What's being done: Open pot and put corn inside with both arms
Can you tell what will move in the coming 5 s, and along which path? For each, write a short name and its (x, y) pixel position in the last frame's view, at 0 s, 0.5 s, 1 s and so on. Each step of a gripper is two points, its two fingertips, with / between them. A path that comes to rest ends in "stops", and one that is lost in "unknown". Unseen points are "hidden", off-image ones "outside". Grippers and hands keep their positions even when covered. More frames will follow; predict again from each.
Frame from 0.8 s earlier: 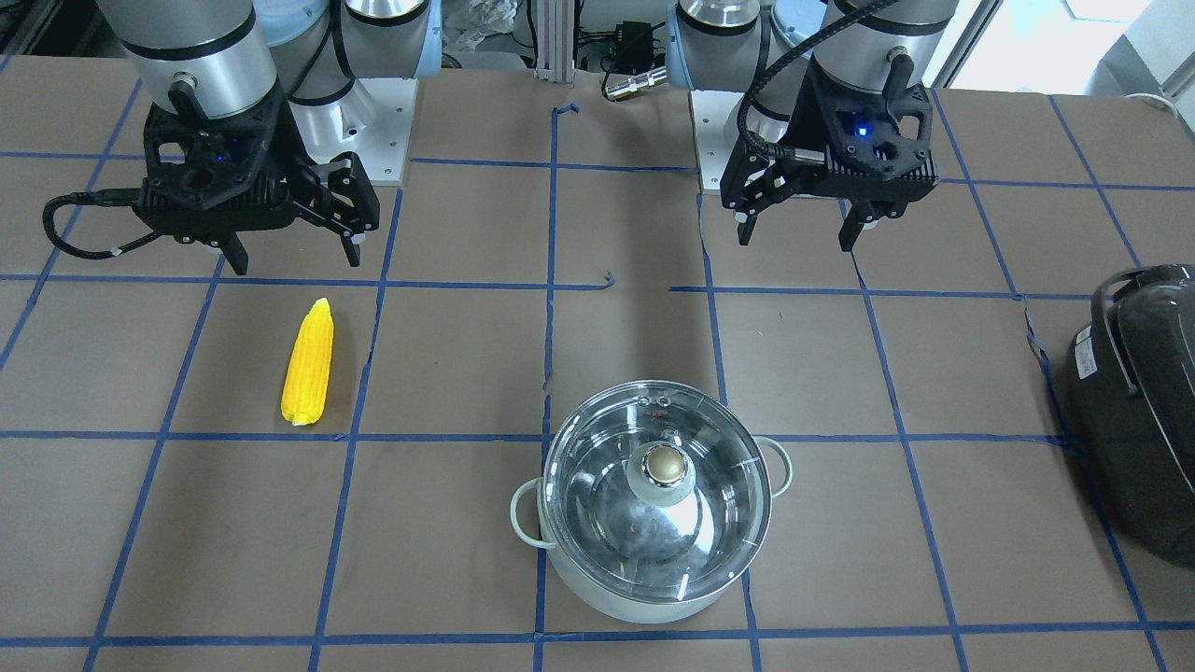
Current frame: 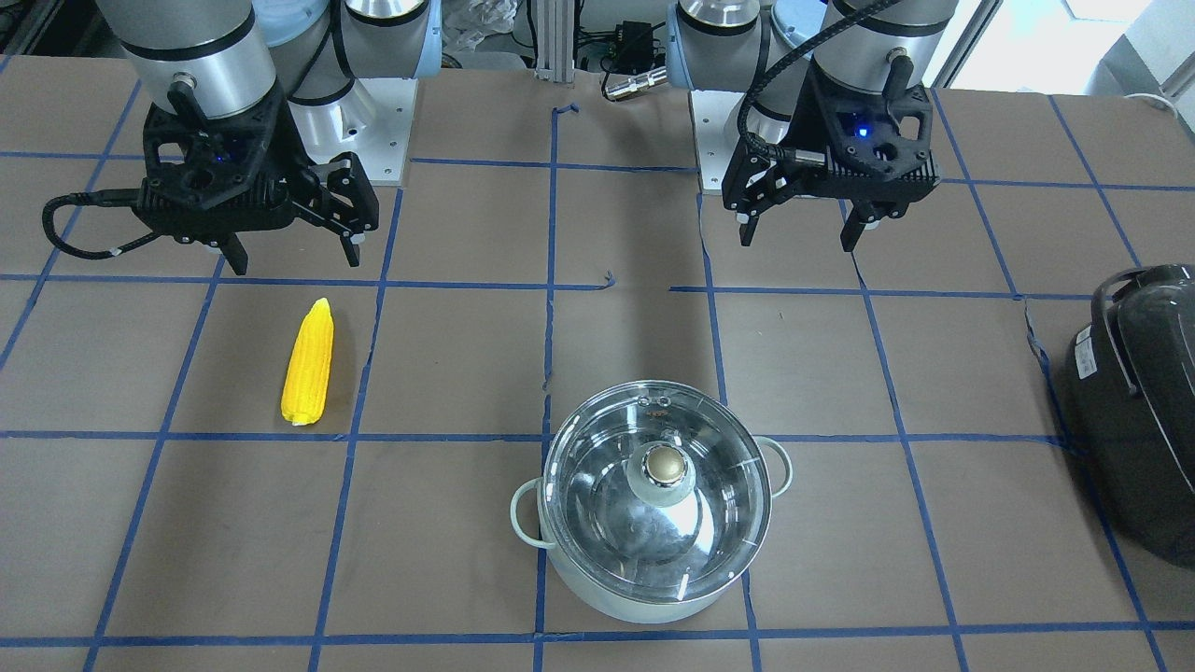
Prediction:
glass pot lid: (657, 487) (657, 487) (657, 487) (657, 487) (657, 487) (657, 487) (657, 487) (657, 487) (657, 487) (676, 490) (711, 495)
robot's left gripper: (839, 246)/(747, 241) (838, 246)/(746, 241) (838, 246)/(746, 241) (837, 247)/(745, 242) (832, 260)/(742, 254) (830, 319)/(739, 315) (789, 393)/(701, 389) (729, 453)/(641, 447) (713, 473)/(628, 468) (704, 476)/(631, 472) (690, 479)/(645, 477)
robot's right gripper: (352, 261)/(249, 268) (352, 261)/(249, 268) (351, 261)/(248, 267) (351, 270)/(248, 276) (330, 287)/(234, 289) (332, 282)/(243, 277) (350, 348)/(270, 344) (345, 384)/(274, 385) (346, 381)/(278, 382) (336, 382)/(279, 382) (316, 395)/(284, 395)

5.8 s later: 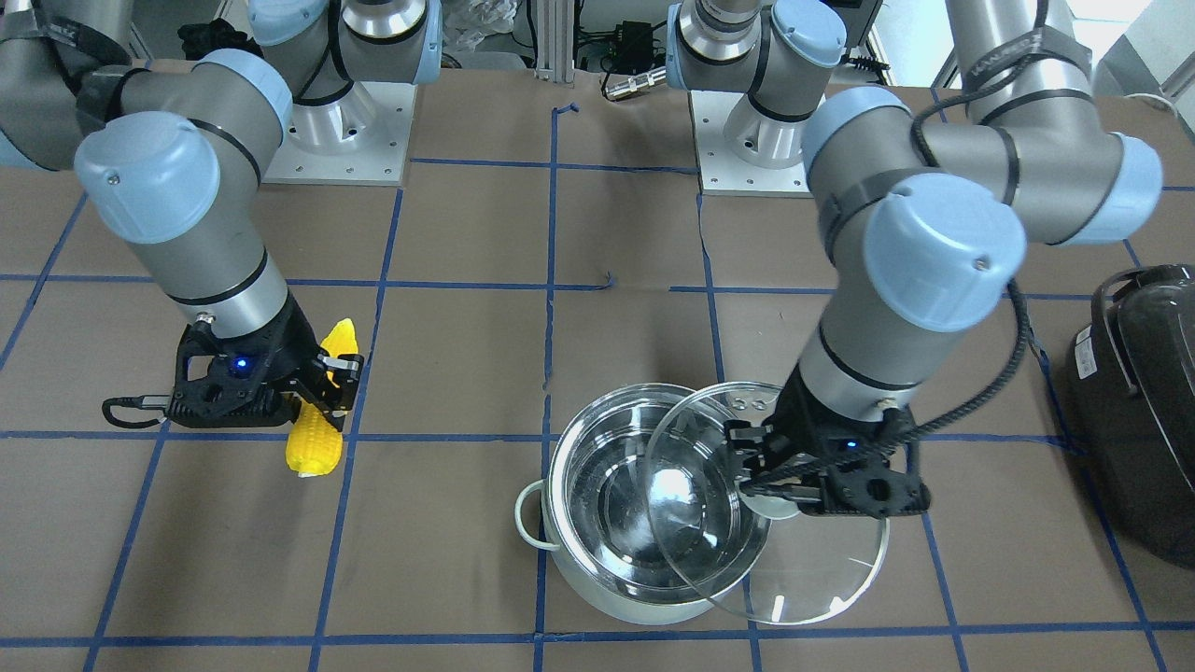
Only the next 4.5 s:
yellow corn cob: (323, 398) (481, 432) (598, 462) (622, 485) (646, 506) stops
glass pot lid: (766, 502) (867, 493) (933, 483) (918, 468) (904, 454) stops
robot's left gripper: (793, 486)/(745, 486) (926, 498)/(879, 493) (970, 477)/(928, 468) (943, 464)/(907, 458) (928, 448)/(894, 443) (952, 450)/(887, 440) (954, 397)/(883, 387) (894, 259)/(814, 260) (842, 204)/(758, 208) (844, 207)/(755, 211)
robot's right gripper: (340, 425)/(310, 425) (488, 438)/(457, 436) (635, 478)/(603, 474) (671, 495)/(638, 491) (698, 496)/(617, 486) (699, 485)/(611, 478) (558, 437)/(459, 437) (386, 297)/(286, 301) (371, 230)/(272, 239) (374, 232)/(274, 242)

